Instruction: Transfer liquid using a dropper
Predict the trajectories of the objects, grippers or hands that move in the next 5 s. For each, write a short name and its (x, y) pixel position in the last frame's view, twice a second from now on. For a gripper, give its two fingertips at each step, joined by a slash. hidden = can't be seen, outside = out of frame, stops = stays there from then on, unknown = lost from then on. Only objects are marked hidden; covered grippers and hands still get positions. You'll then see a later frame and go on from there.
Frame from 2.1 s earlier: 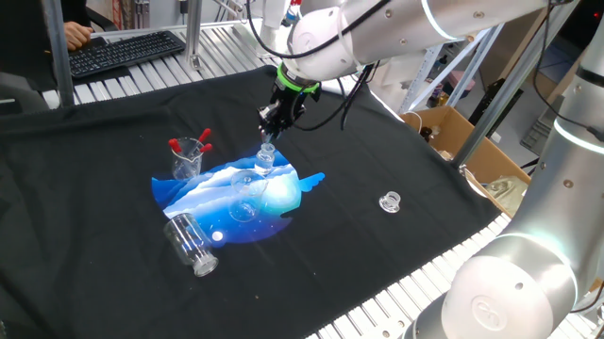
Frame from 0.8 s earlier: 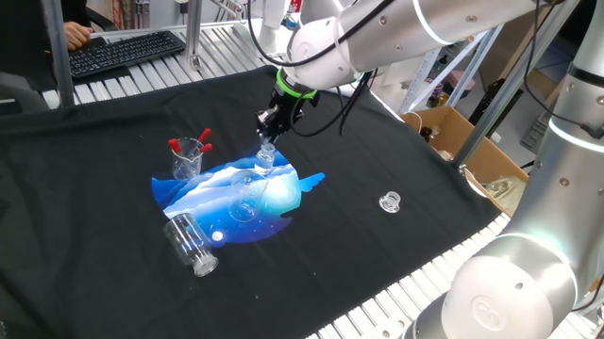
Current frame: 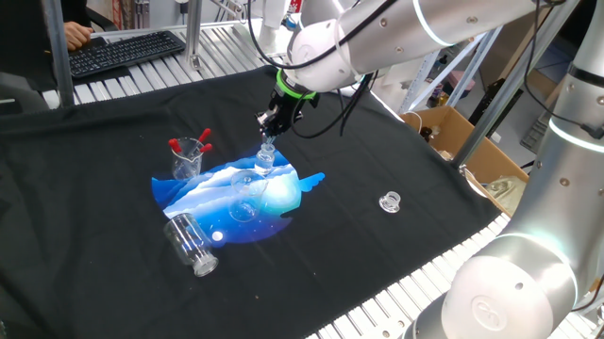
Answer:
glass dropper with red bulb: (266, 148) (266, 148) (264, 148) (264, 148) (264, 148) (262, 152) (261, 153) (261, 151) (261, 149) (261, 142) (260, 133)
gripper: (266, 140)/(266, 140) (266, 142)/(267, 142) (260, 144)/(271, 141) (253, 143)/(268, 139) (254, 142)/(266, 139) (258, 141)/(262, 140) (259, 140)/(261, 140) (259, 137)/(262, 136) (257, 134)/(259, 133) (256, 125)/(259, 125) (256, 114)/(258, 114)

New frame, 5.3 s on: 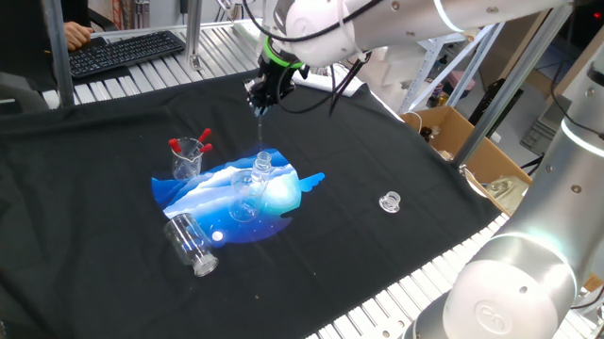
glass dropper with red bulb: (260, 127) (260, 129) (260, 132) (261, 140) (261, 152) (259, 163) (256, 172) (254, 178) (252, 183) (251, 186) (250, 188)
gripper: (255, 111)/(258, 111) (255, 109)/(257, 109) (256, 118)/(259, 118) (257, 126)/(259, 126) (260, 139)/(262, 139) (255, 148)/(258, 148) (250, 157)/(253, 157) (248, 164)/(251, 164) (248, 168)/(251, 168) (248, 171)/(250, 171) (248, 173)/(250, 173)

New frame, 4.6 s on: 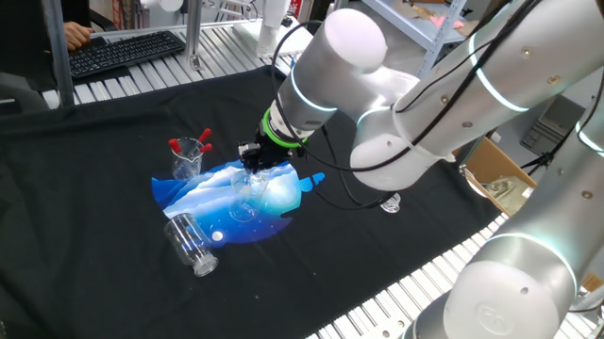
gripper: (248, 170)/(250, 170) (248, 174)/(250, 174) (246, 172)/(251, 172) (243, 164)/(252, 164) (244, 164)/(252, 165) (235, 176)/(252, 177) (240, 169)/(257, 169) (238, 167)/(255, 168) (237, 164)/(254, 165) (240, 160)/(257, 160) (248, 154)/(257, 154)

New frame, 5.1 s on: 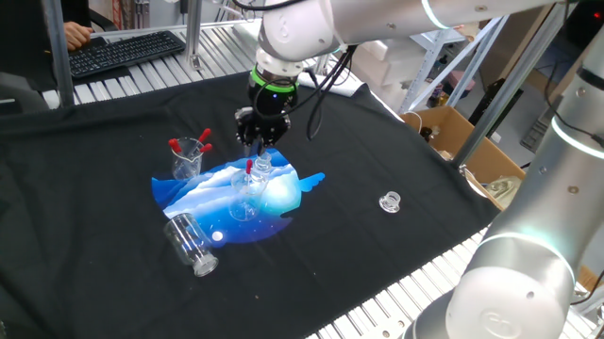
glass dropper with red bulb: (247, 187) (247, 187) (247, 187) (247, 187) (247, 187) (247, 187) (246, 187) (247, 185) (248, 180) (249, 176) (247, 163)
gripper: (248, 153)/(256, 153) (245, 151)/(255, 152) (241, 153)/(257, 155) (241, 157)/(257, 158) (243, 159)/(252, 159) (243, 160)/(251, 161) (243, 161)/(251, 162) (246, 162)/(247, 162) (246, 160)/(246, 160) (248, 151)/(249, 151) (247, 141)/(248, 141)

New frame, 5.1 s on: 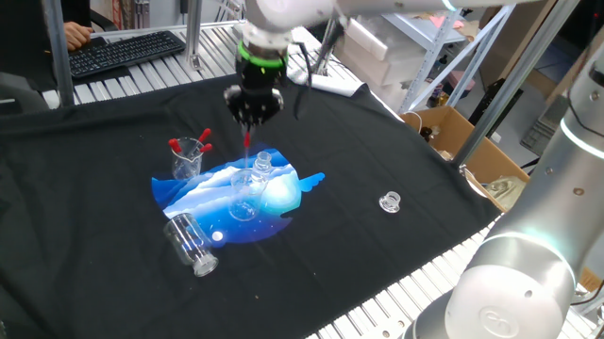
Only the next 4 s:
glass dropper with red bulb: (246, 160) (240, 141) (233, 121) (223, 102) (211, 91) (205, 93) (200, 99) (195, 107) (190, 114)
gripper: (244, 130)/(244, 130) (240, 110)/(241, 110) (231, 88)/(231, 88) (222, 69)/(223, 70) (213, 65)/(214, 65) (208, 70)/(209, 70) (201, 76)/(202, 77) (197, 84)/(198, 84) (194, 92)/(194, 92)

